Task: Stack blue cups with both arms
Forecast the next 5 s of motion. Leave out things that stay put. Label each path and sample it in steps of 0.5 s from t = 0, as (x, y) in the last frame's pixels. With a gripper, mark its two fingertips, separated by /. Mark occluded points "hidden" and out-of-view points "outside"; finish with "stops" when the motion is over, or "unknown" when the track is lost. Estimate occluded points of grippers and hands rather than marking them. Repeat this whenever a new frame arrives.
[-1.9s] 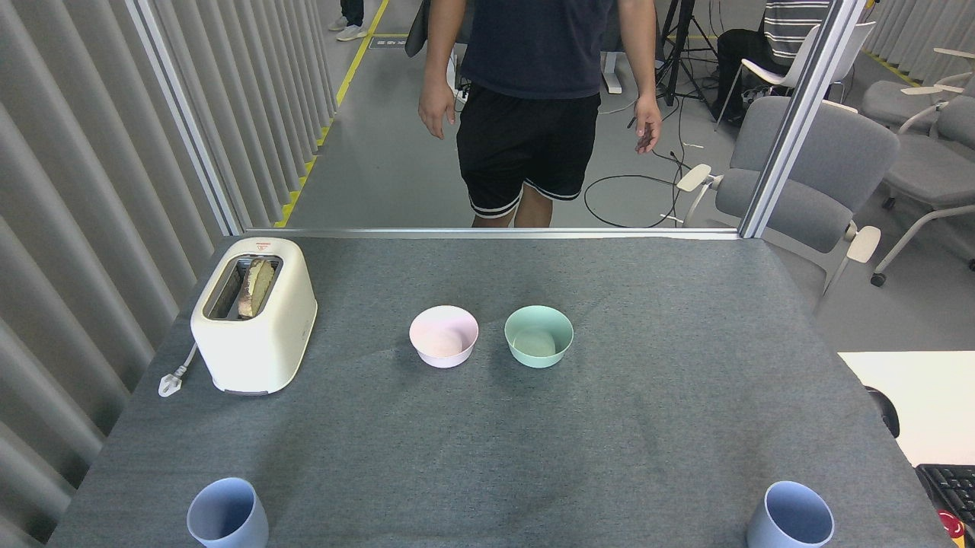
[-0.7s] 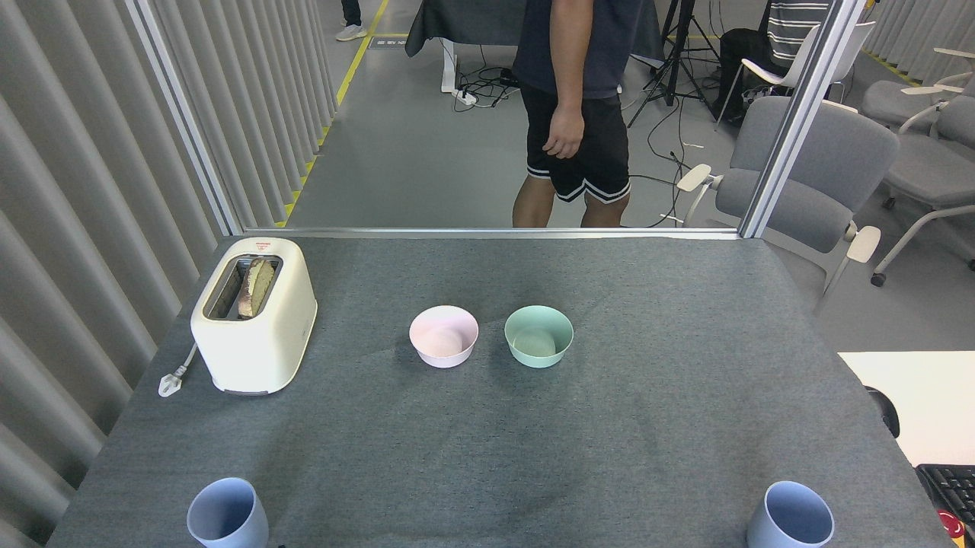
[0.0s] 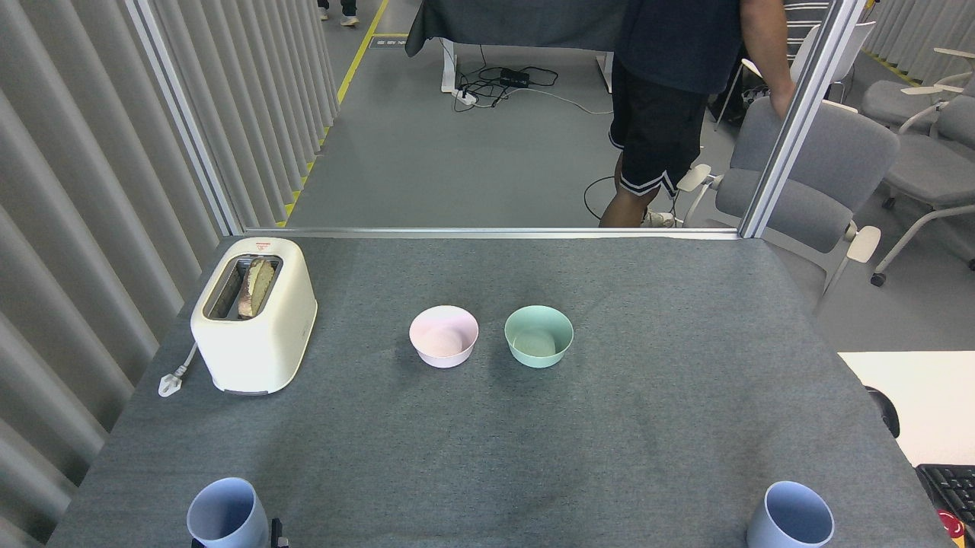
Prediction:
blue cup: (229, 518) (242, 510) (348, 494) (451, 481) stops
left gripper: (197, 536)/(276, 521) (212, 524)/(278, 508) (318, 510)/(383, 497) (421, 488)/(483, 490) (425, 483)/(486, 488) (421, 488)/(487, 503) (391, 508)/(462, 525) (337, 537)/(411, 546) outside outside outside

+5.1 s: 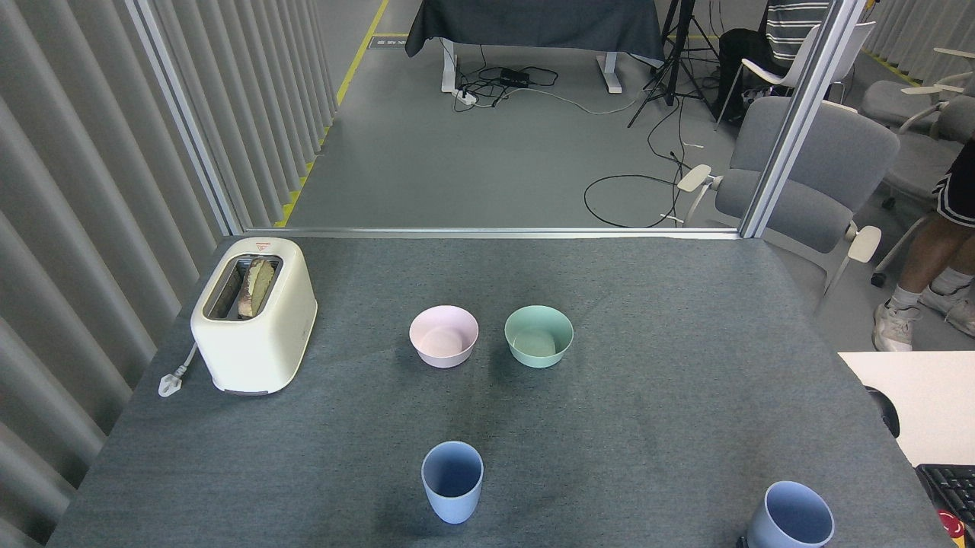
blue cup: (789, 521) (791, 519) (791, 486) (589, 372) (475, 400) (459, 428) (459, 437) (455, 446) (452, 460) stops
right gripper: (740, 540)/(821, 546) (740, 521)/(820, 534) (752, 486)/(818, 504) (558, 381)/(621, 384) (442, 416)/(510, 409) (425, 447)/(494, 436) (428, 453)/(495, 443) (424, 462)/(490, 443) (435, 452)/(506, 423) (536, 435)/(612, 422) outside

